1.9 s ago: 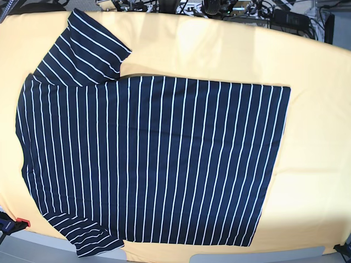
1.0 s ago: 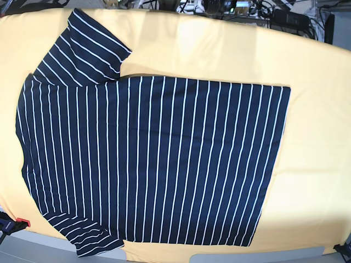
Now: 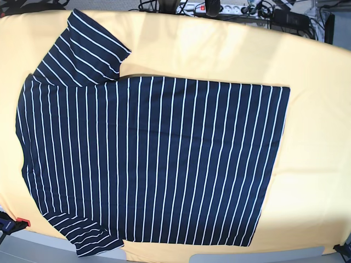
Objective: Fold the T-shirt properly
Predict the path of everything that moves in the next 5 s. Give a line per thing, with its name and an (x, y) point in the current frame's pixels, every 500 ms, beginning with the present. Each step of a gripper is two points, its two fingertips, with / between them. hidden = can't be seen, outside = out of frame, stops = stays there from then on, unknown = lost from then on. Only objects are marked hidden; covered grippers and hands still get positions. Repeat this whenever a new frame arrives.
navy striped T-shirt: (141, 150) (141, 150) (141, 150) (141, 150) (141, 150) (140, 151) (141, 150) (141, 145) (140, 131) (140, 118) (140, 115)
robot's left gripper: outside (282, 27)/(281, 27) (284, 82)/(283, 81) (289, 97)/(284, 75) (278, 107)/(276, 88) (279, 109)/(279, 108) (276, 110)/(276, 109) (280, 107)/(280, 106) (284, 85)/(284, 83) (291, 55)/(291, 53) (291, 50)/(291, 48)
robot's right gripper: outside (57, 14)/(56, 14) (45, 70)/(44, 71) (57, 70)/(56, 70) (56, 70)/(55, 70) (71, 52)/(55, 65) (68, 56)/(60, 61) (54, 53)/(53, 54) (48, 17)/(47, 18) (47, 5)/(46, 6) (43, 13)/(42, 13)

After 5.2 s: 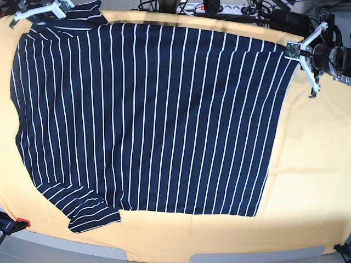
navy striped T-shirt: (140, 116) (137, 121) (136, 130) (136, 139) (135, 147) stops
robot's left gripper: (290, 51)/(290, 49) (272, 91)/(272, 89) (268, 136)/(267, 134) (265, 146)/(264, 144) (271, 158)/(270, 157) (268, 157)/(260, 139) (280, 129)/(277, 107) (284, 126)/(281, 105) (281, 127)/(279, 105) (280, 121)/(278, 99) (273, 119)/(273, 97)
robot's right gripper: (42, 20)/(42, 21) (48, 70)/(47, 70) (50, 99)/(49, 99) (44, 121)/(43, 122) (47, 120)/(46, 120) (44, 122)/(29, 131) (52, 97)/(38, 111) (32, 66)/(18, 79) (21, 73)/(19, 75) stops

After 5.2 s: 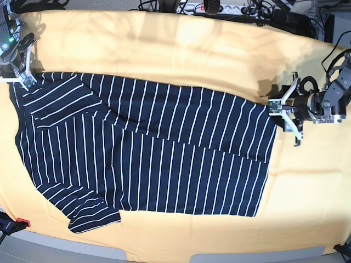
navy striped T-shirt: (134, 148) (134, 149) (134, 149) (134, 148) (136, 141) (138, 130) (139, 107) (140, 99) stops
robot's left gripper: (270, 121)/(270, 104) (272, 123)/(272, 121) (274, 133)/(273, 120) (274, 128)/(274, 127) (279, 120)/(279, 118) (286, 87)/(287, 85) (288, 54)/(288, 52) (291, 56)/(295, 40) (288, 52)/(293, 36) (302, 112)/(301, 93) (333, 193)/(322, 188)
robot's right gripper: (21, 73)/(17, 77) (21, 74)/(17, 77) (20, 74)/(16, 77) (20, 74)/(16, 77) (13, 70)/(11, 72) (16, 47)/(14, 49) (11, 18)/(10, 20) (9, 10)/(3, 20) (19, 15)/(13, 26) outside outside

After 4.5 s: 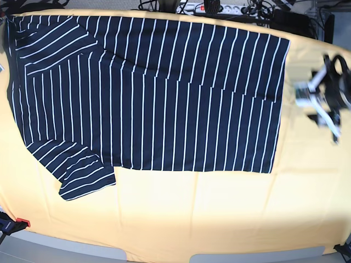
navy striped T-shirt: (140, 99) (140, 99) (140, 99) (140, 99) (140, 99) (140, 99) (140, 99) (142, 105) (145, 115) (148, 128) (146, 126)
robot's left gripper: (306, 119)/(304, 101) (332, 194)/(321, 190) (291, 167)/(283, 171) (257, 169)/(248, 172) (251, 169)/(251, 169) (251, 168)/(251, 168) (251, 168)/(251, 168) (252, 169)/(251, 169) (256, 179)/(255, 179) (264, 211)/(264, 211) (253, 206)/(253, 206)
robot's right gripper: outside outside outside outside outside (18, 148)/(7, 143) (32, 151)/(25, 144) (34, 150)/(33, 149) (31, 164)/(29, 163) (31, 181)/(29, 180) (34, 181)/(32, 180)

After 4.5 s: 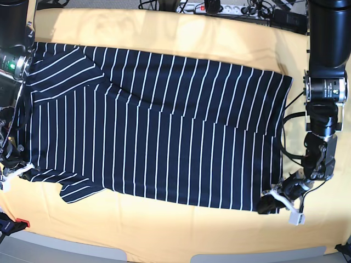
navy striped T-shirt: (148, 129) (146, 126) (144, 122) (141, 118) (138, 109) (137, 105) (138, 104) stops
robot's left gripper: (264, 213)/(263, 213) (253, 205)/(252, 205) (239, 202)/(238, 202) (255, 178)/(254, 177) (264, 166)/(264, 165) (271, 148)/(271, 147) (270, 129)/(264, 125) (270, 137)/(263, 132) (270, 134)/(262, 129) stops
robot's right gripper: (31, 181)/(29, 180) (34, 180)/(32, 179) (26, 173)/(25, 172) (28, 149)/(26, 149) (21, 147)/(19, 147) (19, 141)/(18, 141) (26, 140)/(15, 141) (48, 154)/(33, 155) (59, 156)/(42, 155) (60, 155)/(45, 151) (68, 163)/(65, 162)

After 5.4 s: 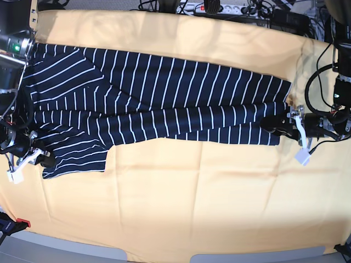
navy striped T-shirt: (138, 102) (142, 99) (143, 98) (144, 98) (144, 98) (144, 98) (144, 98) (145, 99) (145, 99) (145, 99) (150, 99)
robot's left gripper: (269, 132)/(262, 127) (269, 132)/(262, 127) (270, 133)/(263, 128) (276, 133)/(269, 129) (291, 137)/(284, 132) (334, 159)/(326, 155) (331, 143)/(323, 139) (329, 143)/(321, 139) (322, 128)/(315, 125) (277, 119)/(270, 118) (254, 119)/(251, 118)
robot's right gripper: (58, 167)/(57, 167) (67, 116)/(66, 117) (66, 80)/(65, 81) (54, 79)/(52, 80) (57, 83)/(44, 94) (29, 112)/(13, 119) (44, 111)/(30, 116) (53, 95)/(52, 95) (54, 93)/(54, 93) stops

